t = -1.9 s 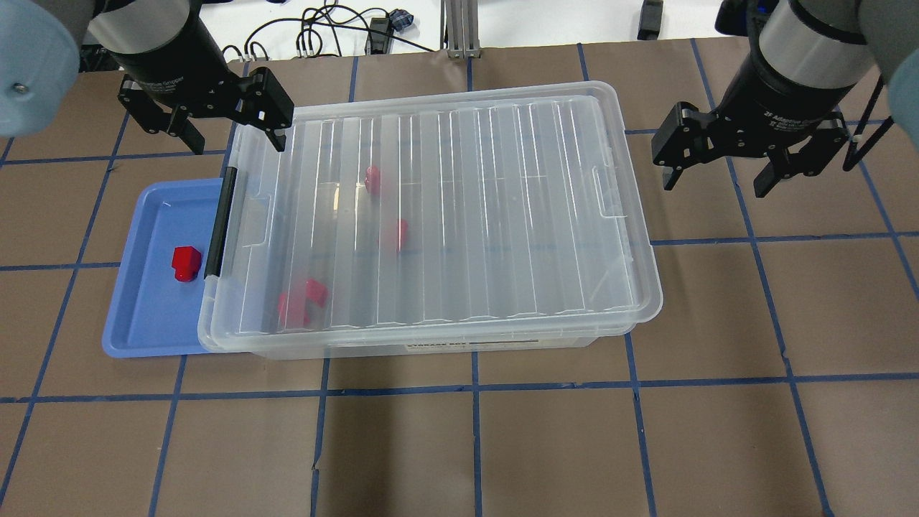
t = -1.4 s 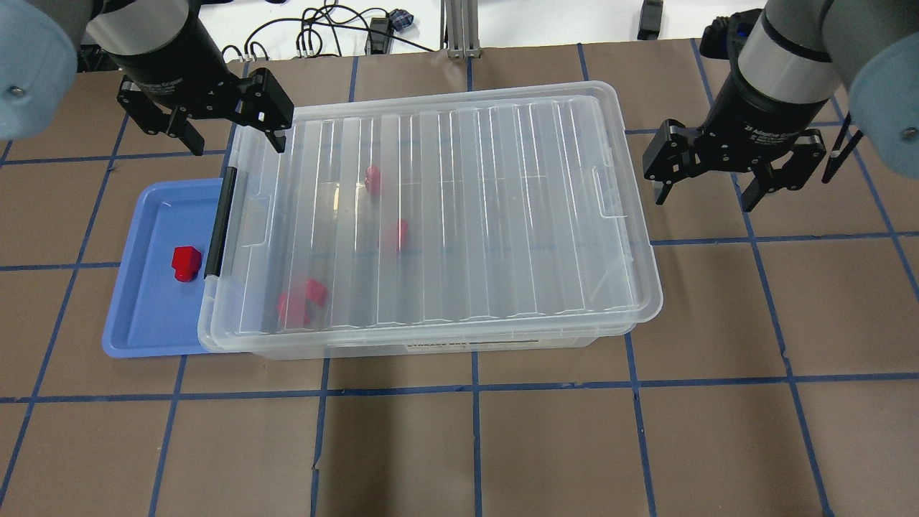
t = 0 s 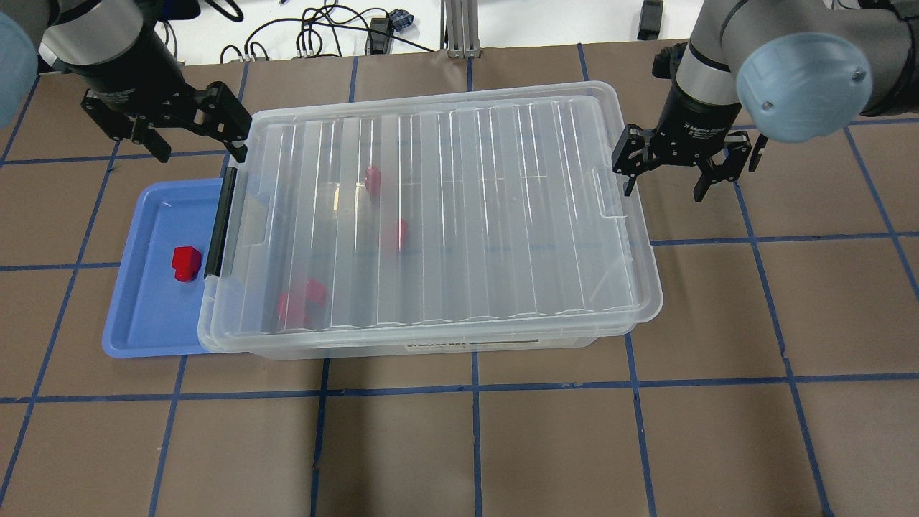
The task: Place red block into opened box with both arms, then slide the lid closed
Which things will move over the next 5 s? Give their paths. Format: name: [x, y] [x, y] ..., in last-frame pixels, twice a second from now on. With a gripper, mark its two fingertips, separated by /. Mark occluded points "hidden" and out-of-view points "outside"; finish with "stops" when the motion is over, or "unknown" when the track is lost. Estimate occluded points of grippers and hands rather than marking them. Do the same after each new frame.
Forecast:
clear plastic lid: [429, 214] [429, 214] [431, 214] [440, 214] [467, 212] [500, 211] [529, 210] [559, 210] [582, 208] stops
red block: [185, 263] [185, 263] [185, 263] [185, 263] [185, 263] [185, 263] [185, 263] [181, 265] [171, 257] [203, 230] [235, 204]
robot's left gripper: [171, 158]/[241, 158] [116, 185]/[178, 188] [94, 207]/[152, 207] [119, 228]/[173, 224] [142, 235]/[192, 229] [163, 252]/[210, 246] [163, 260]/[210, 256] [177, 269]/[200, 268] [170, 259]/[188, 258] [150, 219]/[171, 219] [211, 190]/[233, 190]
robot's right gripper: [629, 192]/[693, 197] [627, 194]/[690, 199] [627, 196]/[689, 201] [630, 193]/[692, 199] [658, 187]/[721, 192] [691, 186]/[753, 189] [721, 186]/[784, 185] [753, 186]/[816, 183] [777, 187]/[840, 180] stops

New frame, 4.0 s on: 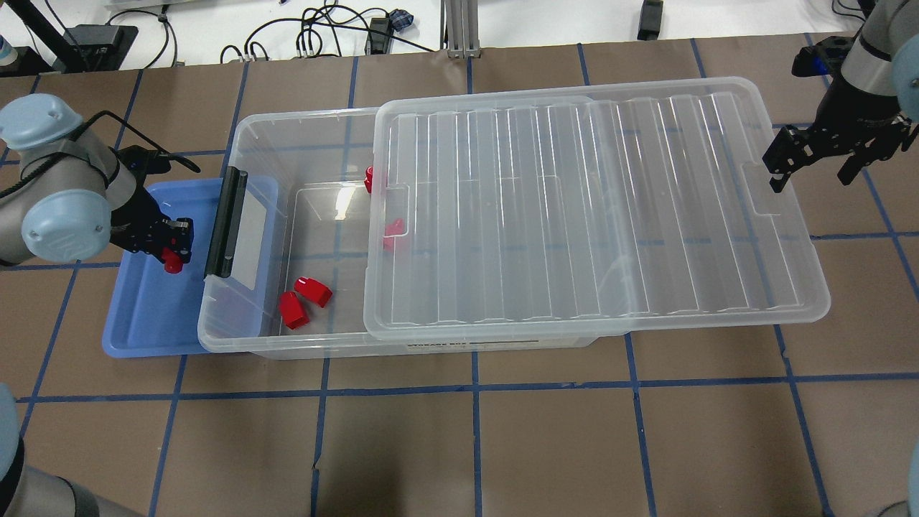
red block: [171, 257] [203, 230] [235, 204] [269, 200] [305, 216] [324, 232] [329, 243] [339, 233] stops
robot's left gripper: [170, 259]/[188, 258] [150, 219]/[171, 219] [211, 190]/[233, 190] [268, 205]/[290, 204] [303, 220]/[323, 219] [323, 239]/[342, 237] [325, 246]/[343, 245] [310, 214]/[349, 210] [291, 185]/[343, 179] [254, 168]/[319, 161] [230, 171]/[300, 164]
robot's right gripper: [777, 187]/[840, 180] [779, 186]/[842, 179] [783, 186]/[847, 177] [783, 181]/[848, 173] [809, 146]/[881, 137] [822, 132]/[900, 123] [822, 129]/[899, 121] [824, 129]/[902, 120] [823, 133]/[900, 124] [817, 145]/[892, 137] [829, 175]/[901, 172]

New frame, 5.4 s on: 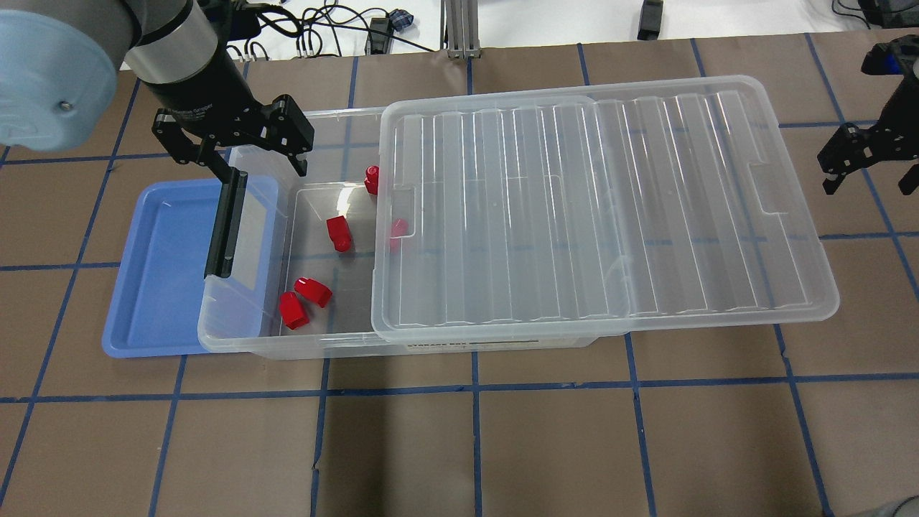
clear plastic lid: [589, 208] [589, 208] [577, 207] [530, 208] [482, 212] [463, 213] [449, 214] [443, 214] stops
robot's left gripper: [232, 178]/[302, 170] [228, 175]/[298, 168] [225, 171]/[296, 164] [215, 170]/[288, 165] [215, 169]/[288, 164] [214, 168]/[287, 163] [213, 168]/[286, 162] stops
robot's right gripper: [830, 188]/[900, 189] [816, 193]/[884, 192] [797, 192]/[863, 191] [744, 189]/[811, 188] [692, 189]/[758, 189] [666, 190]/[732, 192] [661, 190]/[726, 192] [651, 190]/[715, 192] [649, 188]/[713, 190] [653, 160]/[720, 162] [667, 126]/[740, 128]

